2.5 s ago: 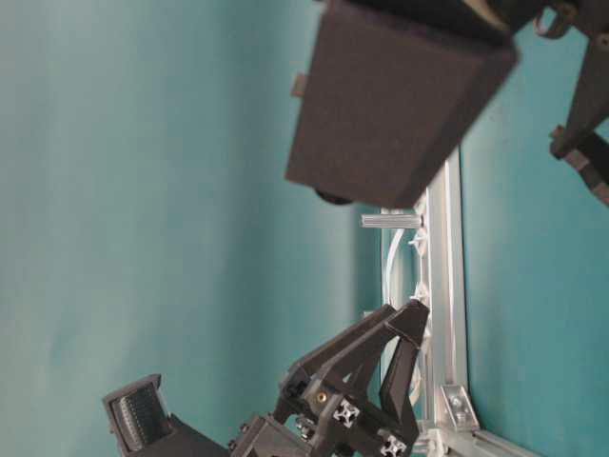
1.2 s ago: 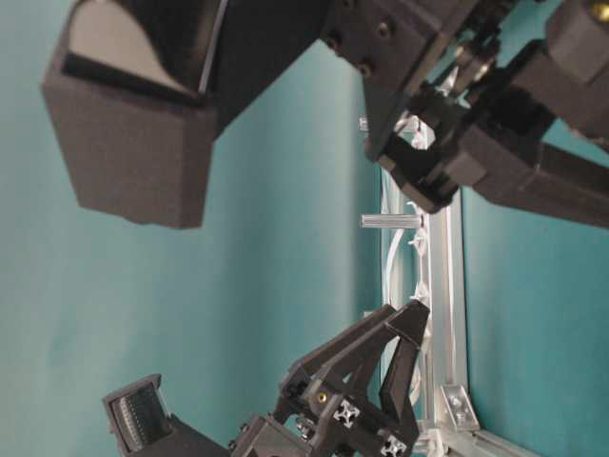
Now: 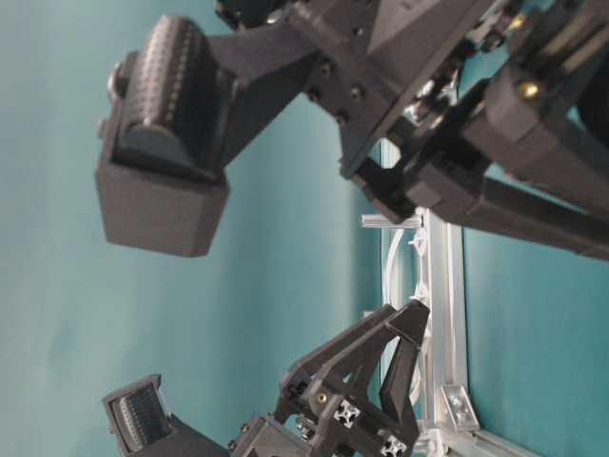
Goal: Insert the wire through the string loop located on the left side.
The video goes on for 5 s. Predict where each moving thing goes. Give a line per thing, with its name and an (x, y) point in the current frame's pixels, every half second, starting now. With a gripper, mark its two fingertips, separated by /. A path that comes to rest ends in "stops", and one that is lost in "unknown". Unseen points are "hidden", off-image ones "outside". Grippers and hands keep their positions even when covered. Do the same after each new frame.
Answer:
black USB cable: hidden hidden (584, 219) (578, 222) (573, 224) (570, 231) (574, 249) (584, 263) (589, 272) (591, 280) (593, 286)
left gripper: (423, 303)/(392, 307) (423, 303)/(392, 307) (423, 303)/(393, 307) (425, 303)/(394, 307) (425, 304)/(394, 308) (425, 304)/(394, 308) (425, 304)/(394, 308) (425, 304)/(394, 308) (427, 306)/(395, 309) (429, 309)/(397, 310) (424, 329)/(392, 330)
right gripper: outside outside (607, 301)/(601, 312) (604, 304)/(595, 318) (601, 307)/(591, 323) (599, 322)/(588, 338) (599, 382)/(588, 396) (605, 436)/(593, 443) outside outside outside

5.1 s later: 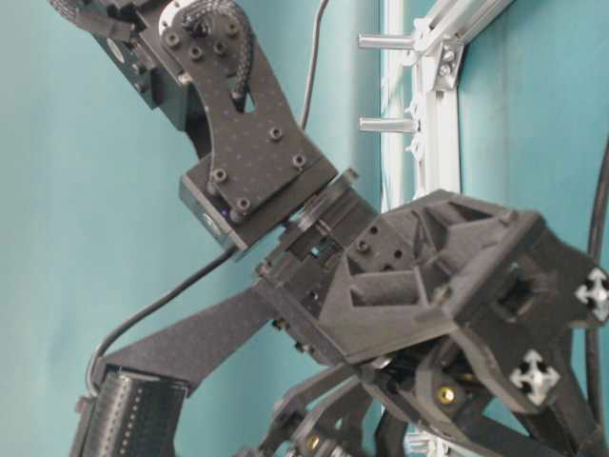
black USB cable: (593, 286) (592, 286) (592, 286) (592, 286) (592, 286) (592, 286) (591, 286) (589, 283) (578, 271) (567, 258) (570, 266)
left gripper: (421, 341)/(388, 343) (462, 390)/(419, 395) outside outside outside outside outside outside outside outside outside

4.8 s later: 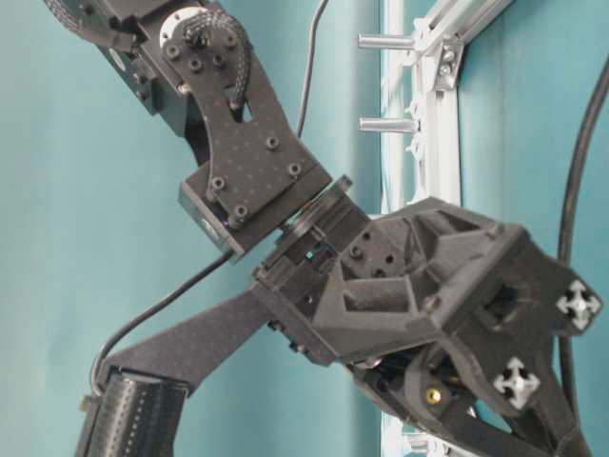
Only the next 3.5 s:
black USB cable: (563, 252) (579, 285) (595, 319) (589, 368) (596, 413) (604, 437) hidden hidden

